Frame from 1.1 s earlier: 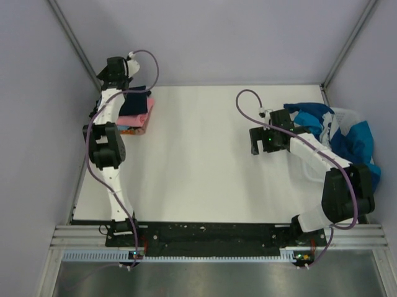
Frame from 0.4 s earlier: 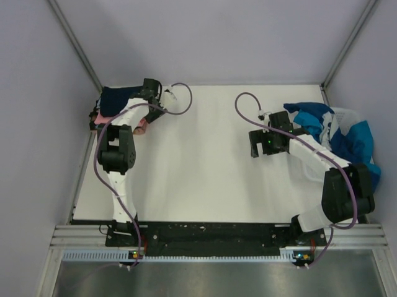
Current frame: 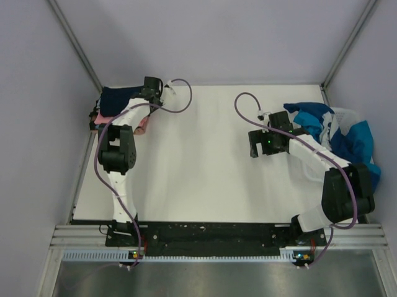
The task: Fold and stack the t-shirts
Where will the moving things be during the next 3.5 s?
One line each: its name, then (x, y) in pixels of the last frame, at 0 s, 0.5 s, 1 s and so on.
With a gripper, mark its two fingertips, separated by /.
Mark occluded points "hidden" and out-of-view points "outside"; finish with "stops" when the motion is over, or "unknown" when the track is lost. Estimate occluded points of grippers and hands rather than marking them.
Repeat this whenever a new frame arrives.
robot's left gripper: (143, 107)/(145, 111) (145, 107)/(147, 111) (144, 106)/(144, 106) (137, 119)/(137, 119) (139, 126)/(146, 138) (140, 125)/(154, 141) (142, 155)/(160, 164) (142, 151)/(161, 159)

